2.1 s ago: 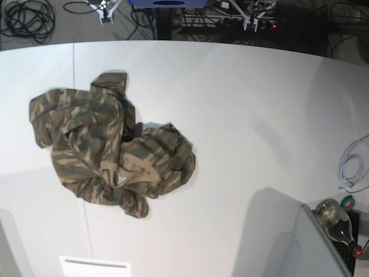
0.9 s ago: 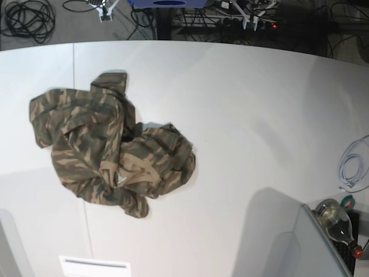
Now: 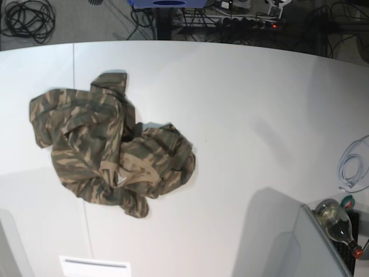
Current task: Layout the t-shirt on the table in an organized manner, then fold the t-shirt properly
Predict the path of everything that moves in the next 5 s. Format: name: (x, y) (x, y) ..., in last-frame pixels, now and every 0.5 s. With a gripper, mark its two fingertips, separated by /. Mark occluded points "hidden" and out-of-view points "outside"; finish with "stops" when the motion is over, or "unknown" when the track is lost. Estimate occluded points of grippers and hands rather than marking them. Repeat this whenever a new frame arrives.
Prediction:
robot's left gripper: (271, 3)/(271, 3) (281, 52)/(281, 52) (285, 72)/(285, 72) (292, 94)/(278, 92) (252, 140)/(243, 138) (182, 160)/(174, 157) (185, 134)/(185, 134) (196, 119)/(196, 119) (233, 123)/(233, 123) (299, 99)/(282, 96) (305, 96)/(289, 94)
robot's right gripper: outside (65, 32)/(65, 32) (105, 118)/(105, 118) (131, 136)/(103, 139) (130, 136)/(107, 139) (112, 126)/(111, 127) (56, 122)/(54, 122) (31, 111)/(30, 111) (25, 114)/(2, 109) (101, 150)/(75, 155) (114, 138)/(103, 141)

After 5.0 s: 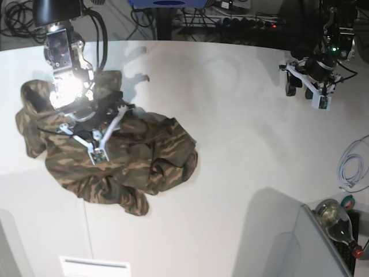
camouflage t-shirt: (106, 143) (104, 134) (100, 123) (95, 117) (93, 111) (92, 107) (94, 107) (97, 107) (98, 107) (99, 107) (103, 121)
robot's left gripper: (305, 96)/(289, 94) (275, 117)/(259, 112) (170, 148)/(168, 146) (182, 111)/(182, 111) (203, 153)/(203, 153) (203, 120)/(173, 109) (177, 95)/(177, 95) (185, 150)/(163, 139) (161, 182)/(137, 175) (159, 166)/(139, 158) (189, 189)/(188, 189)
robot's right gripper: (114, 138)/(103, 141) (113, 82)/(112, 82) (90, 70)/(89, 70) (49, 79)/(48, 79) (39, 84)/(38, 84) (39, 85)/(38, 85) (43, 90)/(31, 89) (44, 97)/(22, 93) (47, 96)/(24, 92) (54, 99)/(31, 95) (50, 94)/(47, 94)

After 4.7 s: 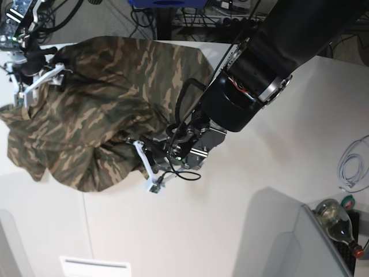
camouflage t-shirt: (99, 108) (105, 129) (107, 148) (106, 154) (109, 155) (111, 156) (111, 156) (111, 156) (111, 156) (111, 154) (112, 150)
robot's left gripper: (150, 160)/(148, 159) (190, 207)/(188, 207) (220, 248)/(218, 248) (227, 254)/(225, 253) (266, 274)/(226, 274) (263, 157)/(227, 146) (254, 113)/(225, 93) (237, 97)/(237, 97) (273, 101)/(273, 101) (289, 94)/(289, 94) (266, 101)/(266, 101)
robot's right gripper: (59, 94)/(37, 90) (36, 101)/(34, 101) (2, 145)/(0, 145) (10, 155)/(1, 154) (27, 130)/(9, 129) (24, 110)/(4, 101) (50, 113)/(32, 103) (75, 113)/(53, 112) (124, 120)/(114, 124) (167, 135)/(144, 152) (166, 121)/(165, 121)

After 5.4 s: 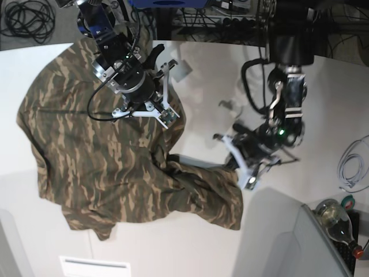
camouflage t-shirt: (112, 144) (111, 140) (109, 137) (109, 134) (110, 134) (110, 134) (119, 132) (126, 132) (121, 161) (116, 191) (117, 193)
robot's left gripper: (227, 167)/(227, 167) (203, 184)/(202, 184) (262, 192)/(261, 192) (245, 216)/(245, 216) (222, 131)/(208, 132) (200, 129)/(180, 137) (202, 147)/(201, 147) (206, 157)/(205, 157) (232, 183)/(231, 183) (221, 222)/(219, 222) (212, 232)/(211, 232)
robot's right gripper: (162, 113)/(161, 113) (150, 100)/(150, 100) (127, 88)/(126, 88) (151, 107)/(135, 121) (69, 142)/(41, 148) (52, 138)/(25, 139) (18, 111)/(0, 100) (42, 102)/(35, 99) (30, 142)/(28, 142) (27, 197)/(26, 197) (25, 183)/(8, 176)

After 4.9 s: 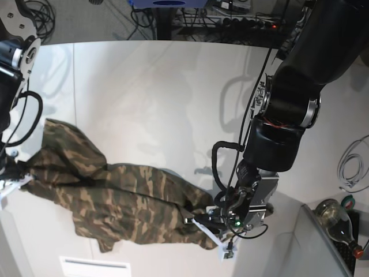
camouflage t-shirt: (118, 193) (116, 193) (116, 193) (117, 193) (118, 188) (122, 182) (124, 179) (126, 179) (126, 179) (126, 179) (133, 174)
robot's left gripper: (213, 226)/(211, 226) (202, 244)/(201, 244) (200, 245)/(199, 245) (199, 243)/(197, 243) (211, 241)/(209, 241) (211, 236)/(209, 236) (221, 236)/(196, 237) (257, 177)/(231, 183) (225, 143)/(205, 153) (201, 153)/(182, 164) (202, 147)/(200, 148)
robot's right gripper: (25, 185)/(21, 183) (105, 192)/(87, 199) (168, 174)/(145, 189) (154, 172)/(151, 174) (152, 141)/(152, 141) (132, 125)/(132, 125) (146, 128)/(125, 147) (147, 148)/(126, 161) (130, 139)/(110, 150) (70, 142)/(48, 144) (32, 137)/(14, 126)

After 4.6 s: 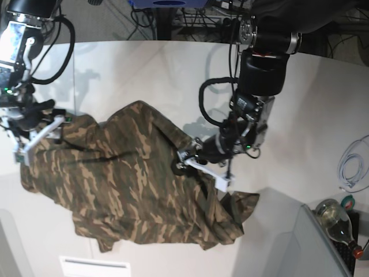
camouflage t-shirt: (126, 179) (135, 173) (145, 166) (147, 170) (138, 203) (124, 243) (146, 203) (168, 169) stops
robot's left gripper: (195, 156)/(177, 163) (208, 147)/(207, 147) (212, 150)/(211, 150) (242, 151)/(241, 151) (237, 232)/(235, 233) outside (246, 182)/(244, 183) (249, 142)/(247, 142) (260, 143)/(237, 142) (286, 126)/(270, 129) (294, 116)/(294, 116)
robot's right gripper: (54, 145)/(34, 142) (33, 141)/(16, 130) (84, 117)/(62, 115) (51, 118)/(50, 118) (38, 195)/(37, 195) outside (37, 136)/(36, 136) (53, 119)/(52, 119) (99, 119)/(82, 123) (89, 111)/(83, 112) (87, 112)/(86, 112)

